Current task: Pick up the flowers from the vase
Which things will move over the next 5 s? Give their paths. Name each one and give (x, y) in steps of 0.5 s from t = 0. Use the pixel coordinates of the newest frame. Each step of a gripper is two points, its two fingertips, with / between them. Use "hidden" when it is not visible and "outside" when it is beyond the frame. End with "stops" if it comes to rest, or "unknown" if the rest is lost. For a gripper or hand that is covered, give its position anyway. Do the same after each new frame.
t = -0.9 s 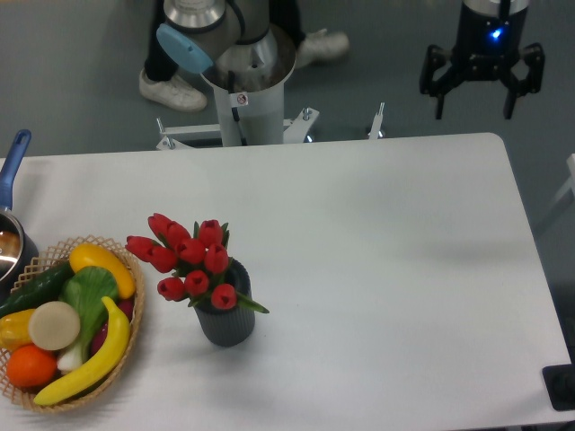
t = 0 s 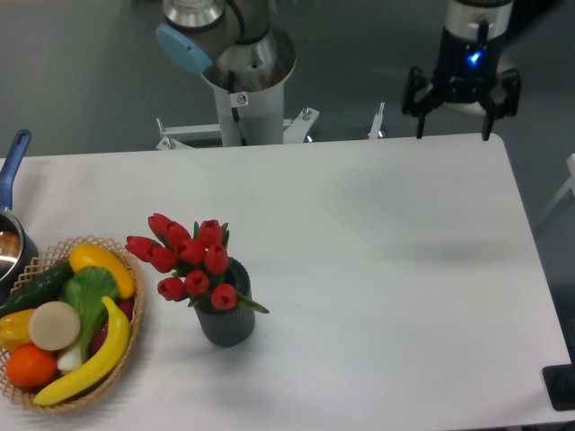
gripper: (479, 137)/(418, 134) (469, 155)/(411, 153) (419, 201)/(362, 189) (348, 235)/(297, 211) (305, 246)/(260, 215) (272, 260)/(231, 225) (252, 273)/(213, 236) (236, 282)/(199, 241) (229, 287)/(192, 245) (227, 288)/(192, 246) (217, 285)/(195, 260)

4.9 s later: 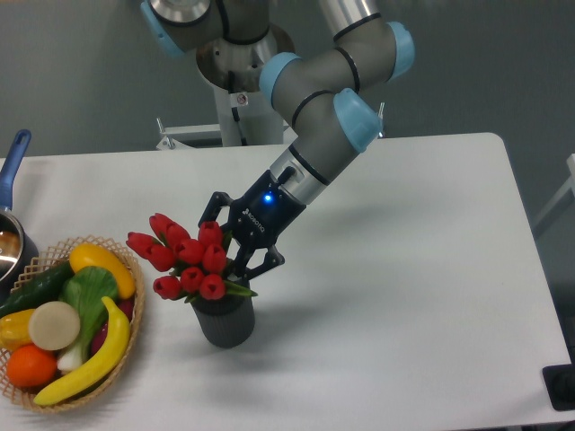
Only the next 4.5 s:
red tulip bouquet: (191, 265) (197, 261) (201, 255) (199, 242) (189, 220) (179, 196) (174, 172) (268, 155) (389, 139) (437, 153)
gripper: (217, 285)/(195, 259) (219, 282)/(203, 263) (228, 276)/(209, 258) (226, 264)/(205, 245) (217, 245)/(194, 226) (208, 220)/(183, 201) (201, 197)/(173, 177) (276, 187)/(246, 170) (412, 163)/(380, 153) (448, 178)/(418, 169)

